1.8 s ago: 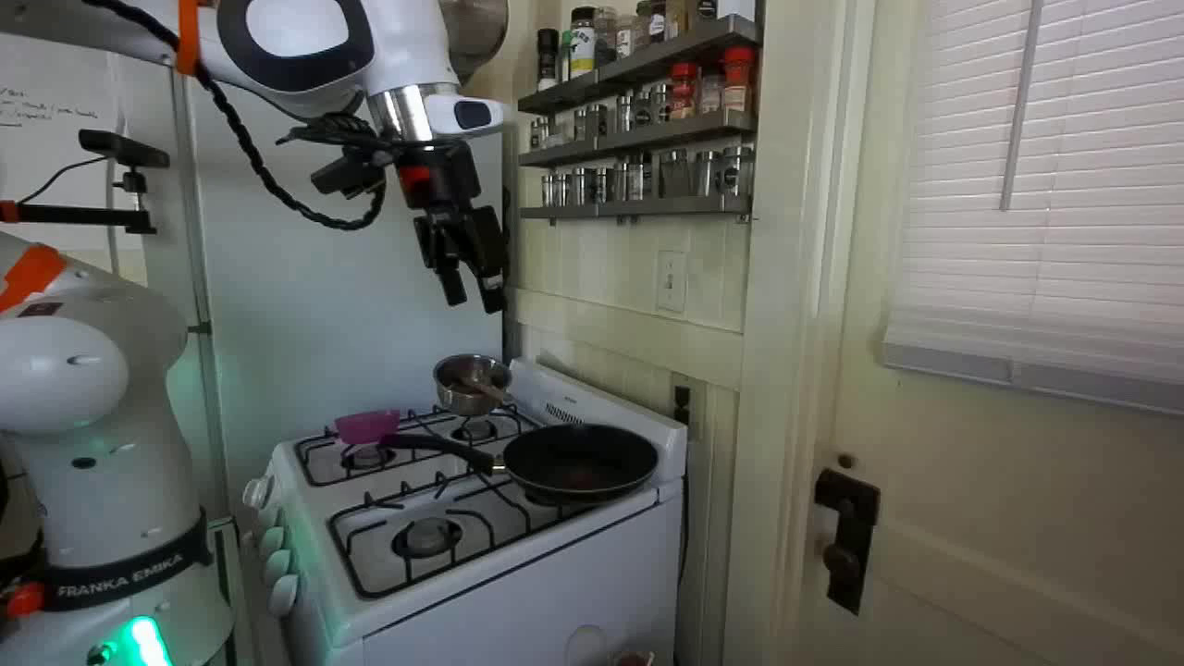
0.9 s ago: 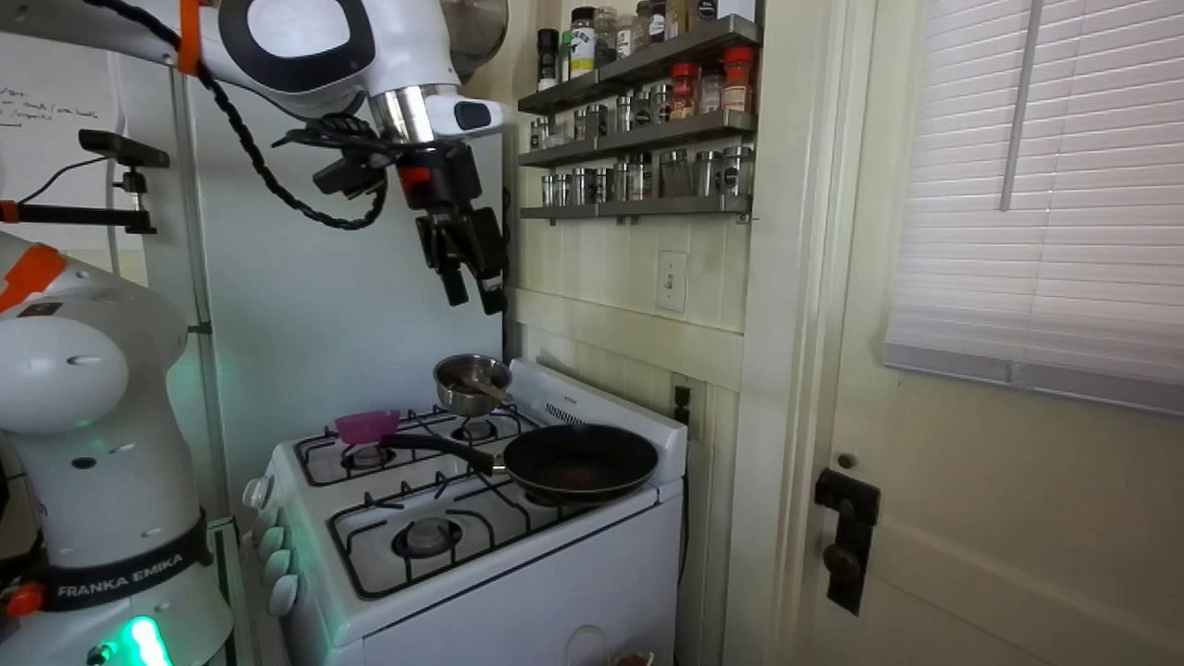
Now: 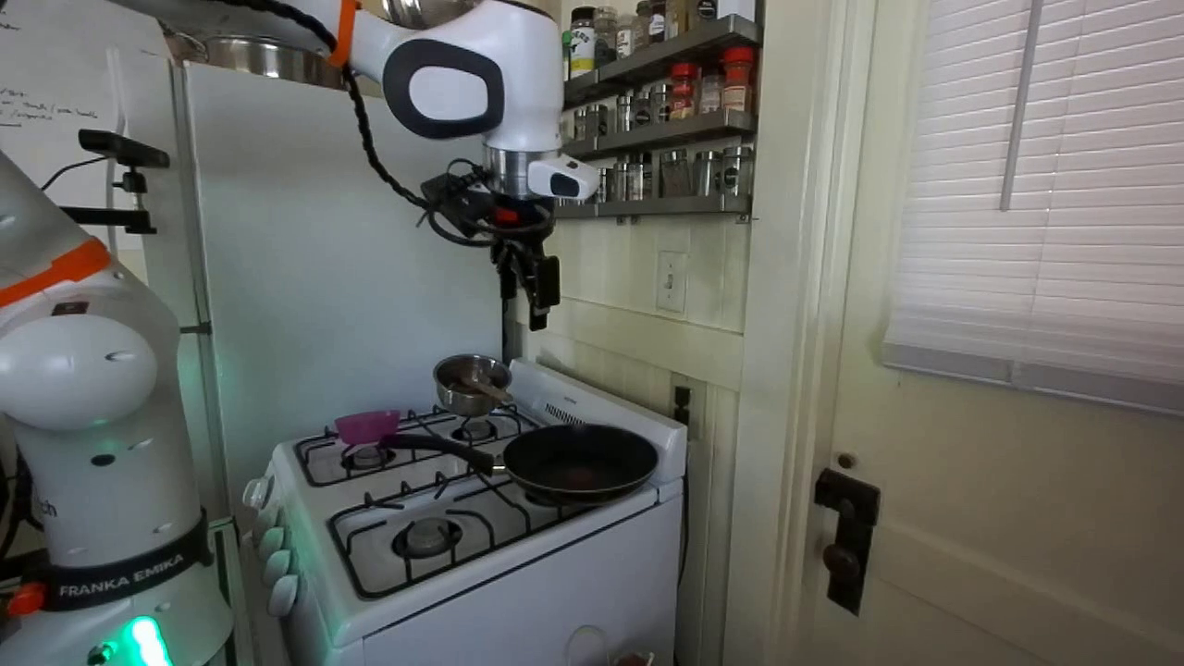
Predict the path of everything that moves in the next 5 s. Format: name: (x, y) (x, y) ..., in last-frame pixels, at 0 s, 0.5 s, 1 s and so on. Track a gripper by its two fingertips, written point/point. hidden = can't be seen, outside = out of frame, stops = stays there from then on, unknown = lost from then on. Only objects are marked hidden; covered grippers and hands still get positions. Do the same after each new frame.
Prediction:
gripper: (537, 329)/(509, 302) (537, 336)/(508, 307) (515, 327)/(500, 291) (496, 343)/(488, 306) (504, 346)/(495, 311) (494, 398)/(490, 372) (473, 434)/(482, 410) (495, 432)/(503, 407) (498, 441)/(510, 418) (486, 451)/(494, 426) (477, 450)/(486, 425)

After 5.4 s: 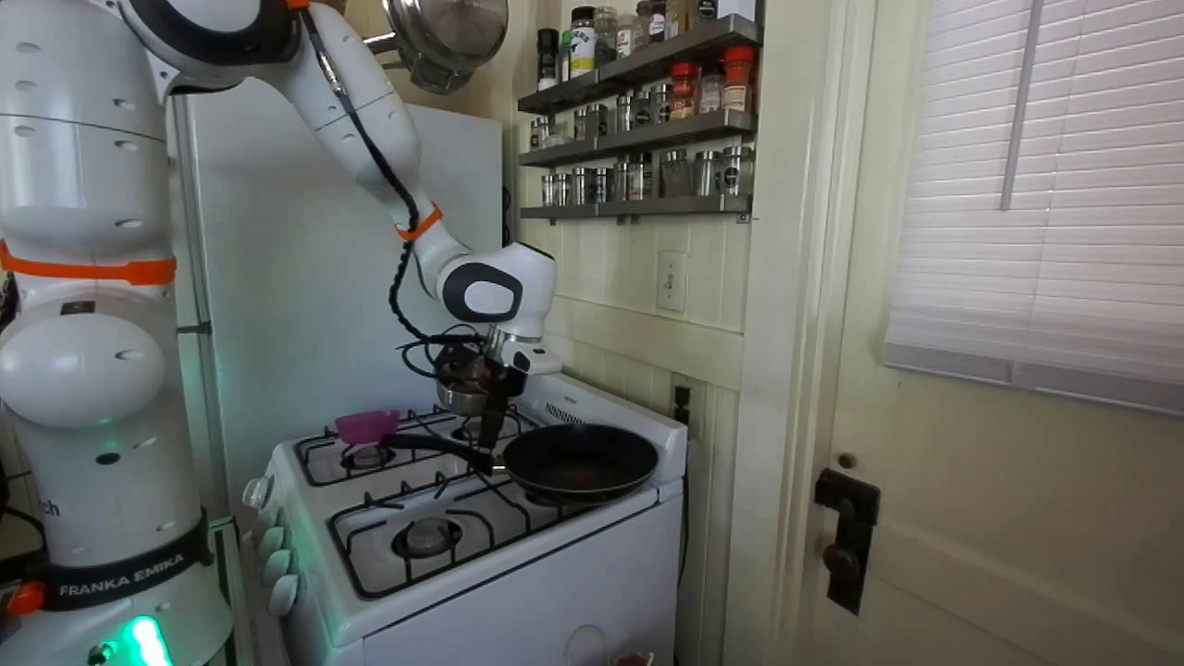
black frying pan: (561, 461) (561, 461) (565, 459) (571, 457) (573, 447) (562, 424) (542, 419) (521, 424) (514, 433) (511, 440) (515, 443)
gripper: (482, 464)/(487, 441) (487, 482)/(490, 458) (493, 485)/(496, 461) (497, 481)/(498, 470) (500, 468)/(500, 468) (492, 447)/(492, 446) (469, 437)/(469, 437) (445, 436)/(445, 435) (441, 439)/(441, 439) (437, 459)/(437, 450) (444, 465)/(444, 448)

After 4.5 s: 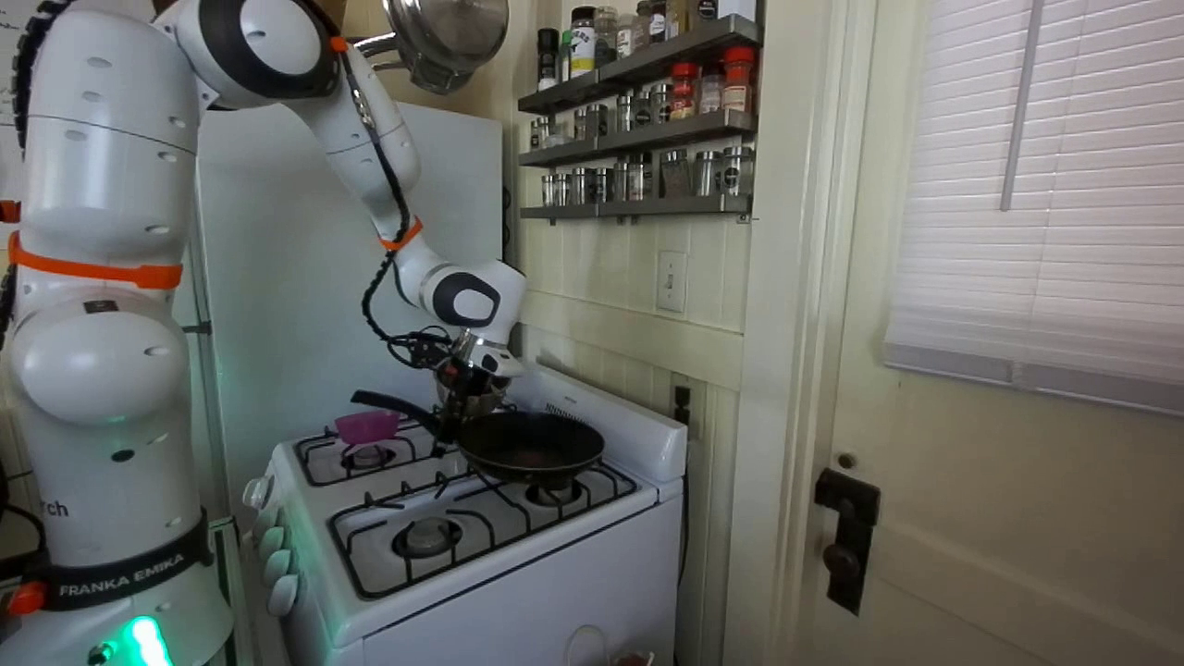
gripper: (437, 457)/(437, 449) (443, 465)/(443, 449) (456, 457)/(459, 438) (455, 450)/(462, 427) (465, 462)/(469, 438) (468, 455)/(471, 431) (464, 452)/(465, 428) (459, 447)/(459, 422) (456, 447)/(455, 424) (455, 456)/(455, 434) (456, 458)/(457, 439)

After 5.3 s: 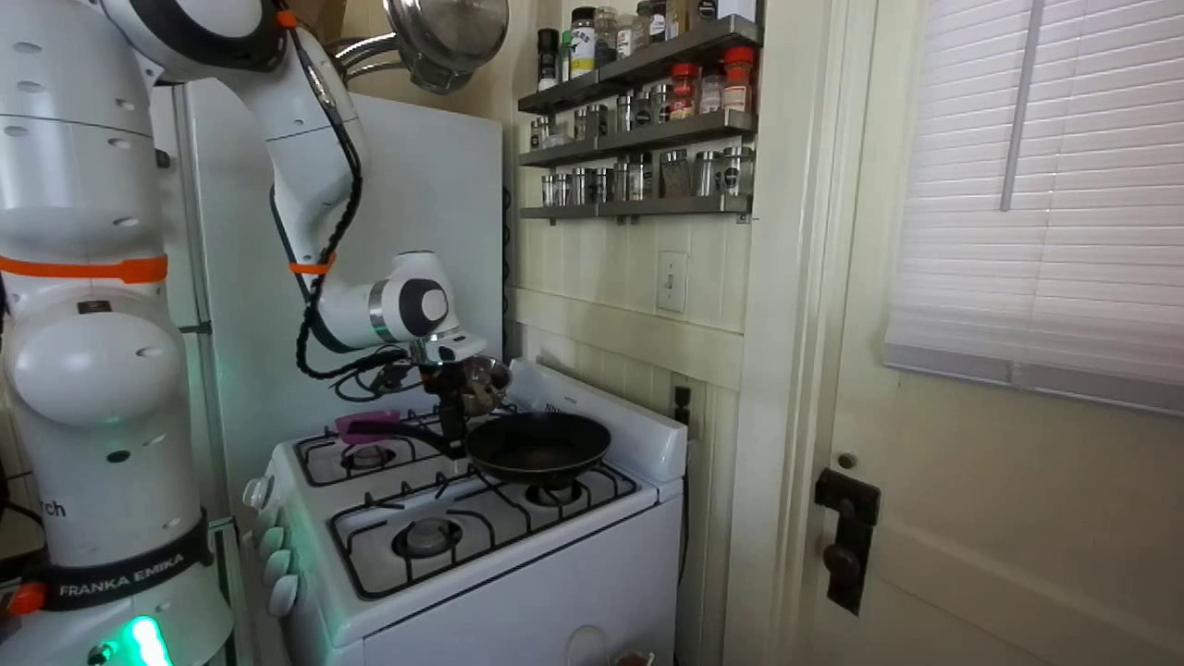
black frying pan: (518, 446) (521, 444) (523, 442) (527, 434) (532, 422) (529, 404) (524, 389) (520, 384) (522, 378) (520, 372) (511, 366)
gripper: (462, 456)/(463, 438) (464, 462)/(464, 445) (468, 464)/(468, 455) (473, 459)/(472, 453) (476, 446)/(476, 445) (485, 422)/(483, 420) (473, 415)/(470, 414) (479, 401)/(474, 401) (502, 390)/(495, 392) (518, 371)/(511, 374) (516, 361)/(510, 364)

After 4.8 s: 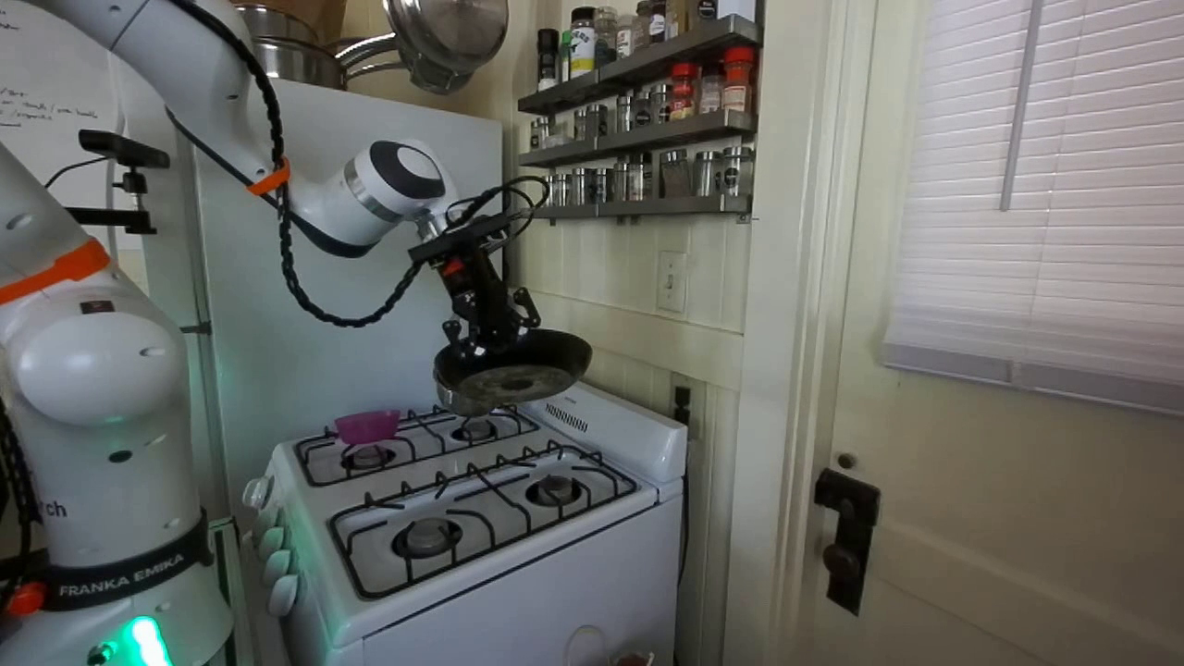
black frying pan: (512, 366) (509, 366) (508, 326) (520, 268) (555, 184) (566, 155) (556, 162) (557, 150) (573, 123) (604, 96) (628, 51)
gripper: (518, 361)/(512, 365) (517, 363)/(511, 366) (544, 327)/(539, 330) (575, 235)/(572, 238) (613, 114)/(612, 116) (619, 76)/(619, 79) (607, 111)/(608, 112) (616, 50)/(618, 49) (619, 67)/(622, 66) (645, 23)/(648, 20) outside

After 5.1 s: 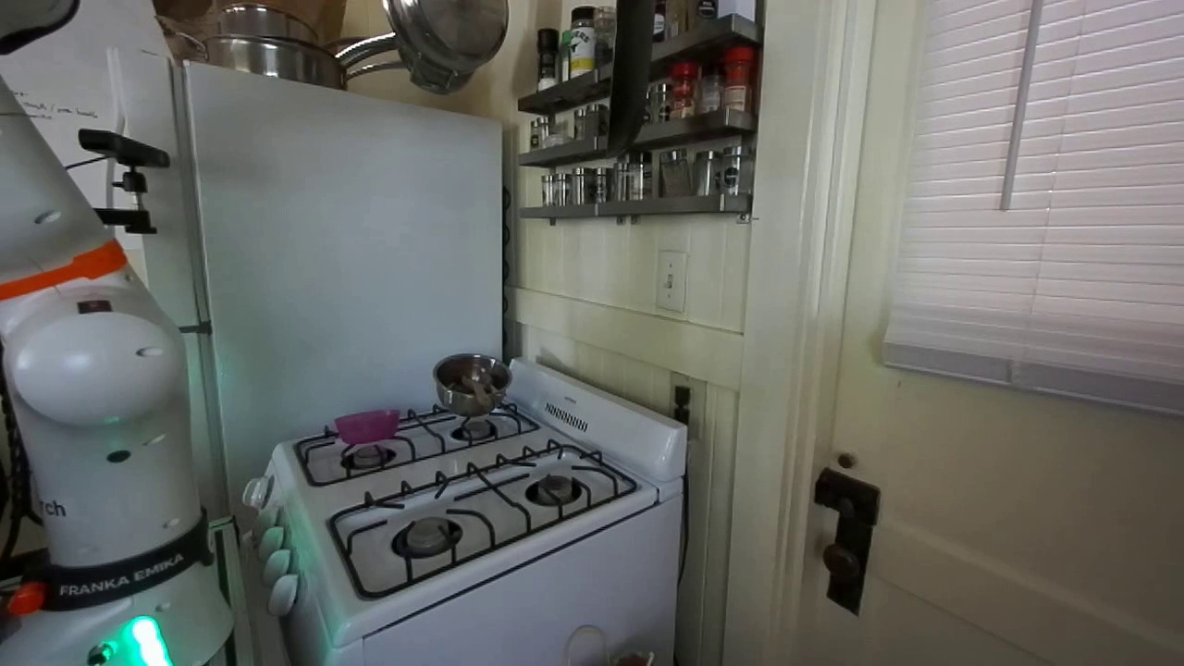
black frying pan: (631, 44) (627, 24) (621, 9) (615, 10) (624, 11) (633, 8) stops

